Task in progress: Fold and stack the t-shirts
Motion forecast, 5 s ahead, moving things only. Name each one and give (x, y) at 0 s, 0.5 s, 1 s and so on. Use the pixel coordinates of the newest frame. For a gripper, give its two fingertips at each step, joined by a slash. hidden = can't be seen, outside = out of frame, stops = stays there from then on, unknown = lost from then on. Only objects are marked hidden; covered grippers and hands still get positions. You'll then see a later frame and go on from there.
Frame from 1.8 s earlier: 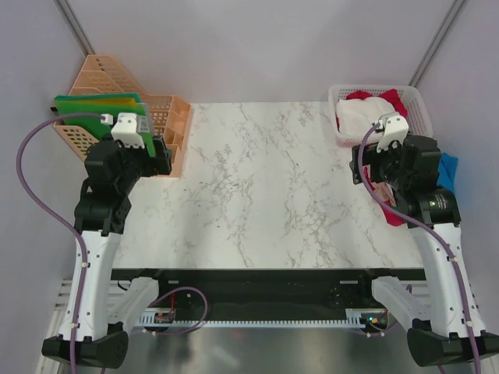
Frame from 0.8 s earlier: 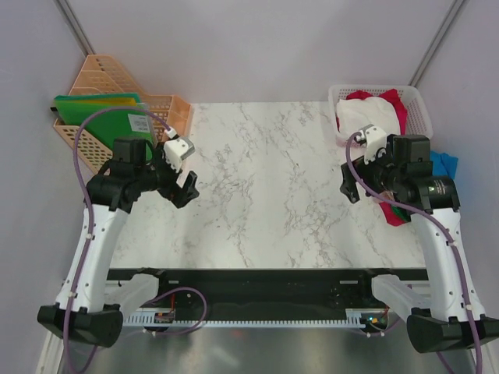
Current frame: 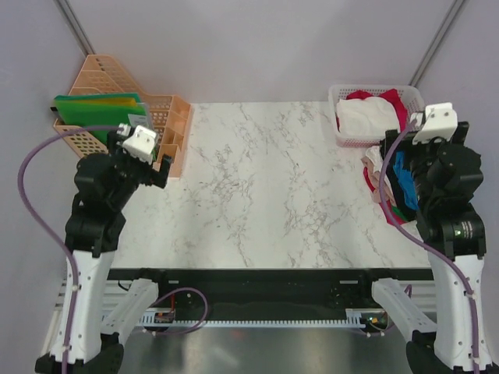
white t-shirt: (366, 117) (366, 117) (366, 117) (366, 118) (351, 128) (339, 134) (333, 135) (331, 135) (330, 133) (329, 126) (329, 119)
white plastic basket: (380, 115) (380, 115) (380, 115) (380, 117) (364, 125) (350, 130) (342, 131) stops
red t-shirt: (373, 114) (373, 114) (373, 114) (373, 115) (358, 123) (344, 128) (336, 130) stops
robot's left gripper: (138, 141)/(170, 156) (157, 106)/(185, 119) (168, 142)/(193, 153) (169, 147)/(193, 158) (170, 150)/(194, 160) (170, 152)/(194, 163) (171, 156)/(194, 166) (171, 159)/(194, 170) (171, 162)/(194, 173) (173, 163)/(196, 173) (173, 167)/(196, 177)
robot's right gripper: (393, 134)/(435, 129) (371, 62)/(404, 56) (365, 106)/(390, 105) (345, 135)/(366, 134) (336, 142)/(357, 136) (303, 150)/(321, 140) (306, 151)/(324, 140) (314, 140)/(330, 133) (325, 132)/(325, 132) (349, 80)/(349, 80) (347, 69)/(347, 69)

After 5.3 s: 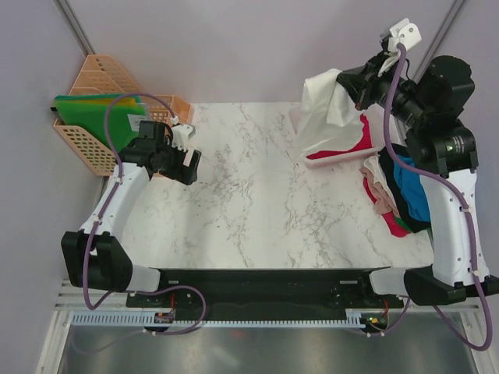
white t-shirt: (328, 115) (296, 144) (264, 173) (232, 202) stops
white plastic basket: (342, 129) (342, 129) (342, 129) (342, 129) (348, 127) (354, 126) (369, 122) (384, 122) stops
red t-shirt: (335, 130) (335, 130) (335, 130) (335, 130) (342, 129) (348, 127) (362, 124) (378, 123) stops
robot's right gripper: (337, 73)/(337, 73) (248, 142)/(264, 118) (340, 96)/(343, 94) (325, 135)/(325, 135) (328, 141)/(328, 141) (367, 131)/(367, 131) (389, 130)/(389, 130) (405, 135)/(405, 135) (412, 138)/(412, 138) (416, 136)/(416, 136) (462, 64)/(462, 64)

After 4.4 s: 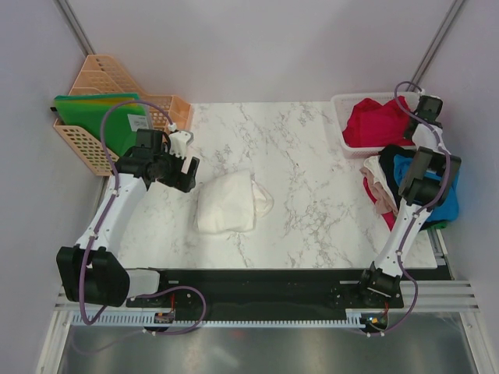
white t-shirt: (231, 203) (231, 203) (231, 203) (231, 203) (231, 203) (231, 203) (230, 202) (233, 195) (238, 181) stops
robot's left gripper: (171, 173)/(194, 184) (172, 174)/(194, 184) (172, 177)/(194, 187) (171, 177)/(194, 187) (151, 169)/(177, 177) (148, 172)/(175, 180) (148, 172)/(175, 180) (149, 173)/(175, 181) (152, 175)/(177, 183) stops
robot's right gripper: (414, 137)/(414, 137) (455, 70)/(455, 70) (397, 82)/(397, 82) (310, 196)/(323, 182) (282, 224)/(287, 211) (249, 218)/(254, 210) (249, 216)/(249, 216) (242, 171)/(242, 171) (263, 150)/(276, 140) (262, 199)/(272, 182) (244, 215)/(250, 200)

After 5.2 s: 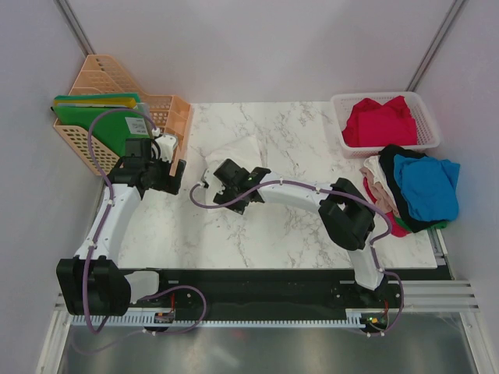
white t-shirt: (239, 178) (245, 173) (250, 168) (258, 161) (314, 150) (448, 194) (333, 198) (278, 191) (267, 187) stops
robot's right gripper: (236, 207)/(242, 193) (243, 203)/(243, 203) (247, 130)/(247, 130) (266, 102)/(266, 102) (368, 70)/(368, 70) outside (306, 83)/(306, 83) (252, 98)/(271, 81) (282, 194)/(292, 172) (272, 249)/(276, 232) (260, 253)/(262, 241)

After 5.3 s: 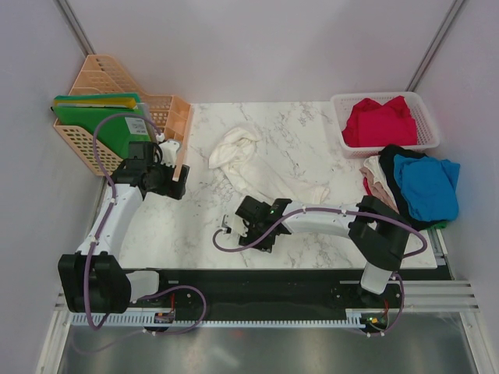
white t-shirt: (267, 187) (267, 187) (267, 187) (267, 187) (267, 187) (267, 187) (267, 187) (267, 187) (262, 187) (246, 188) (273, 201)
robot's right gripper: (261, 250)/(263, 239) (262, 241)/(262, 241) (255, 125)/(255, 125) (281, 154)/(293, 135) (272, 208)/(279, 187) (268, 228)/(272, 212) (266, 248)/(268, 232) (265, 245)/(267, 229) (261, 231)/(261, 231) (265, 144)/(265, 144) (314, 102)/(314, 102)

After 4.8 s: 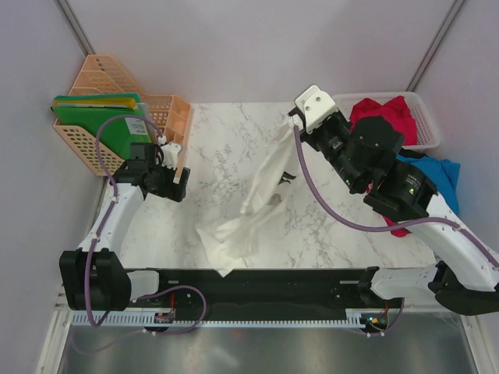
white t-shirt: (254, 203) (303, 199) (330, 153) (406, 175) (361, 181) (274, 130) (280, 196) (282, 199) (304, 189) (332, 175) (339, 173)
robot's left gripper: (160, 186)/(184, 194) (161, 186)/(184, 194) (162, 186)/(185, 194) (163, 189)/(186, 197) (164, 188)/(187, 197) (163, 186)/(187, 195) (168, 187)/(190, 196) (207, 196)/(222, 211) (211, 201)/(225, 216) (217, 202)/(230, 217) (266, 193)/(275, 208)
robot's right gripper: (306, 103)/(306, 103) (314, 100)/(314, 100) (382, 47)/(382, 47) (483, 47)/(483, 47) (296, 86)/(296, 86) (322, 45)/(322, 45) (339, 138)/(339, 138) (327, 162)/(327, 162) (402, 79)/(402, 79) (396, 97)/(396, 97) (384, 114)/(384, 114)

